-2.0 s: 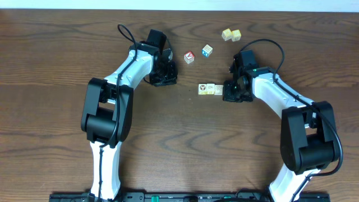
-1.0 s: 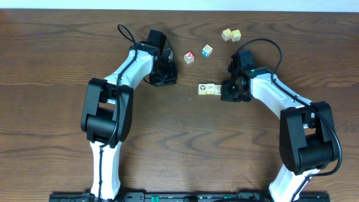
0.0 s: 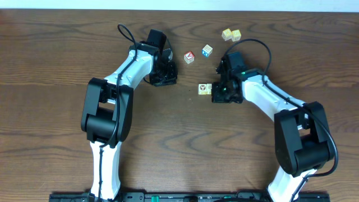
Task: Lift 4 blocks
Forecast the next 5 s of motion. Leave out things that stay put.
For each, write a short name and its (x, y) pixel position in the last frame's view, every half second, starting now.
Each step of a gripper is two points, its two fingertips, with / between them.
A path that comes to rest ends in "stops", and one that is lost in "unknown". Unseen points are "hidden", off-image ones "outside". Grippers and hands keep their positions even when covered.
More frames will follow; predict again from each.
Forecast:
robot's right gripper: (216, 97)/(216, 97) (218, 96)/(218, 96) (216, 96)/(216, 96) (233, 74)/(233, 74) (222, 77)/(222, 77) (222, 80)/(222, 80) (223, 81)/(223, 81) (221, 82)/(221, 82) (223, 80)/(223, 80) (242, 82)/(242, 82) (236, 87)/(236, 87)

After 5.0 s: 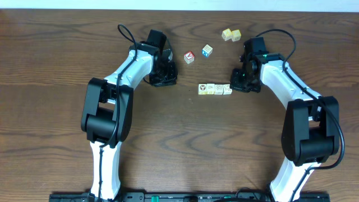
robot's left gripper: (174, 83)/(175, 83) (174, 83)/(175, 83) (174, 83)/(175, 83) (174, 83)/(175, 83) (174, 83)/(175, 83) (172, 83)/(173, 83) (163, 86)/(179, 83) (148, 58)/(168, 58) stops
robot's right gripper: (236, 87)/(236, 87) (233, 88)/(233, 88) (234, 88)/(234, 88) (232, 88)/(232, 88) (233, 91)/(233, 91) (257, 73)/(275, 80) (264, 72)/(289, 83) stops

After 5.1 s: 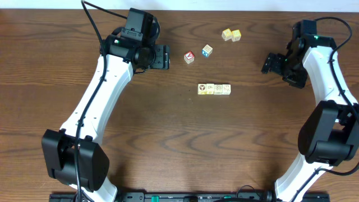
robot's left gripper: (146, 59)/(167, 59) (146, 59)/(167, 59) (146, 59)/(167, 59) (146, 59)/(167, 59) (147, 59)/(167, 58) (161, 57)/(177, 56) (126, 60)/(131, 57) (122, 59)/(123, 58) (123, 58)/(124, 58) (140, 70)/(141, 69) (158, 73)/(159, 73)
robot's right gripper: (264, 72)/(289, 83) (264, 72)/(289, 83) (264, 72)/(289, 83) (264, 72)/(289, 83) (261, 64)/(283, 78) (245, 57)/(266, 71) (264, 67)/(274, 73) (282, 76)/(282, 76) (284, 75)/(284, 75) (275, 84)/(275, 84) (261, 80)/(261, 80)

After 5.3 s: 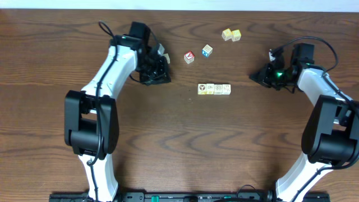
robot's left gripper: (169, 81)/(170, 81) (179, 87)/(180, 87) (182, 84)/(182, 84) (182, 82)/(183, 82) (180, 82)/(181, 82) (187, 85)/(188, 85) (189, 86)/(189, 86) (190, 87)/(191, 87) (192, 87)/(193, 87) (193, 88)/(194, 88) (195, 89)/(196, 89)
robot's right gripper: (250, 76)/(250, 76) (243, 76)/(243, 76) (243, 79)/(243, 79) (243, 82)/(243, 82) (235, 85)/(235, 85) (234, 88)/(234, 88) stops

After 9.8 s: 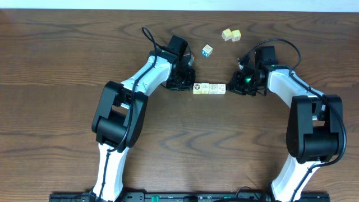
yellow-edged block with ball picture: (197, 89) (197, 89) (197, 88) (197, 88) (197, 87) (196, 85) (196, 85) (197, 79) (197, 79) (197, 77) (198, 74)
yellow-edged wooden block: (205, 89) (205, 89) (205, 88) (205, 87) (205, 87) (205, 85) (204, 84) (206, 80) (206, 78) (205, 75) (207, 73)
white wooden block: (213, 89) (214, 89) (214, 88) (214, 88) (214, 87) (213, 85) (213, 85) (214, 81) (214, 79) (214, 74) (216, 73)
white wooden block: (222, 89) (222, 89) (222, 88) (222, 88) (222, 87) (221, 85) (220, 84) (222, 82) (222, 79) (223, 72) (225, 72)
robot's left gripper: (192, 88)/(193, 88) (193, 89)/(193, 89) (193, 89)/(193, 89) (193, 86)/(194, 86) (192, 87)/(193, 87) (191, 85)/(192, 85) (191, 85)/(192, 84) (193, 79)/(194, 79) (192, 78)/(193, 78) (192, 79)/(193, 79) (193, 73)/(194, 73)
robot's right gripper: (226, 88)/(226, 88) (226, 88)/(226, 88) (226, 88)/(226, 88) (225, 88)/(225, 88) (225, 85)/(225, 85) (224, 83)/(224, 83) (224, 83)/(224, 83) (224, 81)/(224, 81) (226, 77)/(226, 77) (227, 70)/(227, 70) (228, 71)/(228, 71)

